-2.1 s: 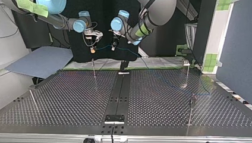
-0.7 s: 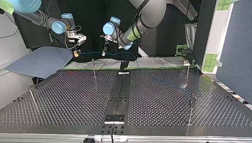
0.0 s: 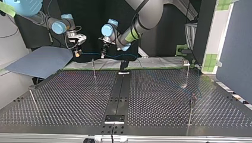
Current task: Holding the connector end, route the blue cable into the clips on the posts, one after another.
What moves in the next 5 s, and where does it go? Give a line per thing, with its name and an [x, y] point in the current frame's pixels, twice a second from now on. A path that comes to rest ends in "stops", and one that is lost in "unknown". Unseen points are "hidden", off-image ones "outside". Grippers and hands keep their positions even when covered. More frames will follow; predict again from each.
blue cable: [144, 71] [143, 74] [141, 75] stops
robot's left gripper: [102, 56] [101, 57] [100, 58] [99, 59] [97, 59] [99, 59] [97, 62] [97, 60] [97, 61] [95, 59] [95, 59]
robot's right gripper: [79, 53] [77, 56] [73, 57] [71, 59] [72, 59] [73, 60] [73, 61] [74, 59] [74, 59] stops

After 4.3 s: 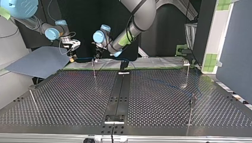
robot's left gripper: [95, 60] [94, 58] [96, 60] [96, 62] [98, 63] [100, 63] [97, 66] [99, 67] [98, 65] [100, 70] [102, 72]
robot's right gripper: [74, 58] [72, 58] [73, 59] [72, 60] [73, 62] [72, 63] [72, 65] [70, 66] [71, 66] [68, 66] [68, 68]

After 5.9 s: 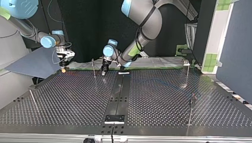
robot's left gripper: [102, 73] [103, 71] [98, 69] [101, 64] [99, 66] [100, 59] [94, 56] [94, 57] [95, 56] stops

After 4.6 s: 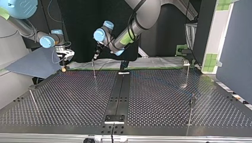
robot's left gripper: [96, 55] [96, 55] [95, 54] [92, 53] [90, 54] [92, 55] [102, 55] [111, 52] [117, 48] [123, 42] [131, 36]
robot's right gripper: [66, 68] [66, 68] [66, 68] [67, 68] [67, 68] [67, 68] [67, 68] [67, 68] [67, 68] [65, 70] [59, 75]

